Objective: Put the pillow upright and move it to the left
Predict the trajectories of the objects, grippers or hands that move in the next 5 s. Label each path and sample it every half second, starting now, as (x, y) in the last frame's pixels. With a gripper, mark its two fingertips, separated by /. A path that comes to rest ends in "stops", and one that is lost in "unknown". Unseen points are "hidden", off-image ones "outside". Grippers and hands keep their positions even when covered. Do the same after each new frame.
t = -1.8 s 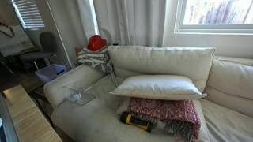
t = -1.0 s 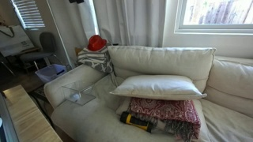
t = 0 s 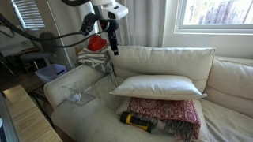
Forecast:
beige rectangular pillow: (157, 88) (157, 88) (157, 88) (157, 88) (157, 88) (158, 88) (158, 87) (158, 82) (154, 75) (149, 73) (146, 72)
gripper: (117, 55)/(115, 45) (127, 70)/(126, 61) (128, 73)/(128, 63) (133, 89)/(133, 78) (140, 97)/(140, 86) (146, 97)/(146, 87) (147, 93)/(147, 89) (146, 82)/(146, 79) (143, 66)/(143, 64) (138, 65)/(138, 63) (135, 64)/(135, 62)

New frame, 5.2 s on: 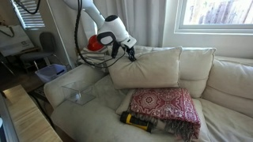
gripper: (135, 61)/(135, 59) (135, 59)/(135, 54) (136, 58)/(136, 50) (138, 56)/(139, 48) (142, 54)/(143, 45) (145, 54)/(147, 45) (157, 54)/(161, 45) (164, 56)/(170, 48) (164, 57)/(170, 48) (166, 60)/(176, 54) (162, 61)/(173, 57)

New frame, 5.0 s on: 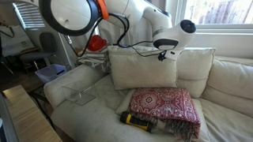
beige rectangular pillow: (144, 68) (144, 68) (144, 68) (144, 68) (144, 67) (141, 66) (138, 66) (134, 65) (132, 64) (124, 62) (115, 61)
gripper: (162, 61)/(173, 57) (162, 61)/(174, 57) (163, 63)/(169, 61) (165, 63)/(165, 63) (163, 60)/(163, 60) (158, 56)/(158, 56) (152, 50)/(152, 50) (138, 45)/(138, 45) (137, 44)/(137, 44) (123, 39)/(123, 39) (105, 39)/(105, 39)

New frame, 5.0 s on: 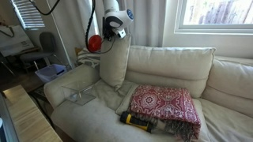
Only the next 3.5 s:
gripper: (105, 39)/(105, 39) (100, 40)/(100, 40) (102, 42)/(101, 41) (106, 45)/(103, 40) (108, 41)/(104, 33) (111, 31)/(105, 22) (121, 19)/(115, 11) (125, 9)/outside

